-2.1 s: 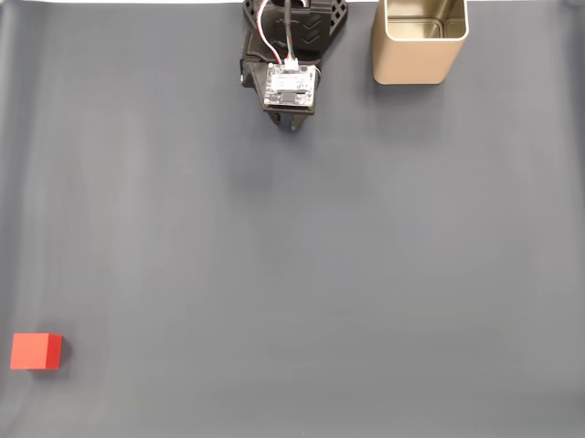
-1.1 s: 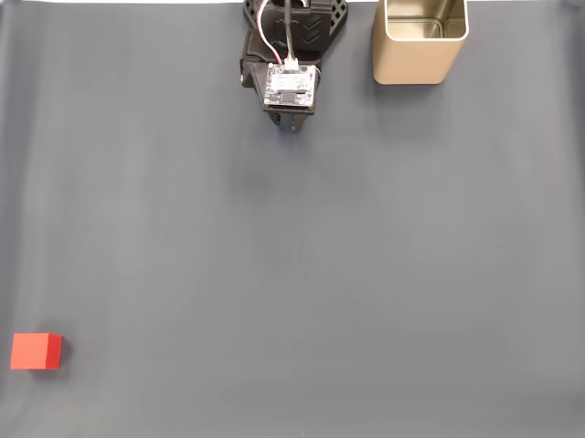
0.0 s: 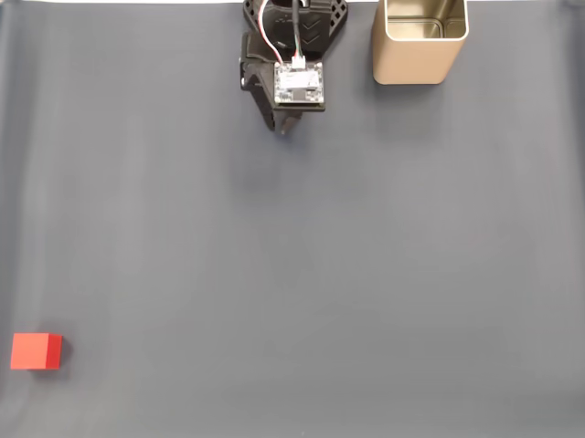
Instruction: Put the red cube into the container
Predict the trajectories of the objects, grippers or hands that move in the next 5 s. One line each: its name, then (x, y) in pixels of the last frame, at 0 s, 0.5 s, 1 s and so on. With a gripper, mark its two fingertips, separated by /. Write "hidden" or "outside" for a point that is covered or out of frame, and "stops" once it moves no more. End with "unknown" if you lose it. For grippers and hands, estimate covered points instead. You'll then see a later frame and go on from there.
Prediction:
gripper: (281, 122)/(281, 122) (256, 148)/(256, 148) (176, 187)/(176, 187) (58, 238)/(66, 245) (8, 270)/(37, 295) outside/(56, 356) (1, 337)/(73, 388) (6, 353)/(73, 398) (8, 355)/(52, 384) (16, 352)/(47, 375) (17, 351)/(35, 364)

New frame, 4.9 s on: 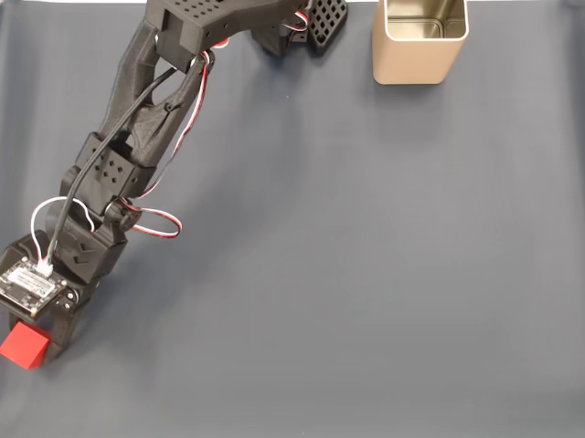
red cube: (25, 346) (72, 346) (225, 316) (368, 232) (444, 127) (453, 42) (440, 3) (437, 5) (430, 19) (423, 34) (417, 40)
gripper: (15, 352)/(32, 365) (51, 350)/(69, 362) (208, 329)/(232, 334) (363, 244)/(388, 238) (427, 141)/(446, 128) (431, 53)/(444, 36) (418, 7)/outside outside outside outside outside

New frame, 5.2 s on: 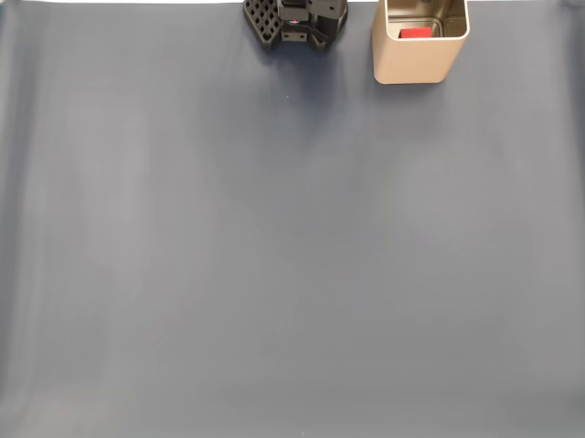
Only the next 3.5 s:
gripper: outside (417, 18)/(420, 12) (349, 93)/(349, 93) (283, 136)/(283, 136) (282, 142)/(282, 142) (280, 118)/(280, 118) stops

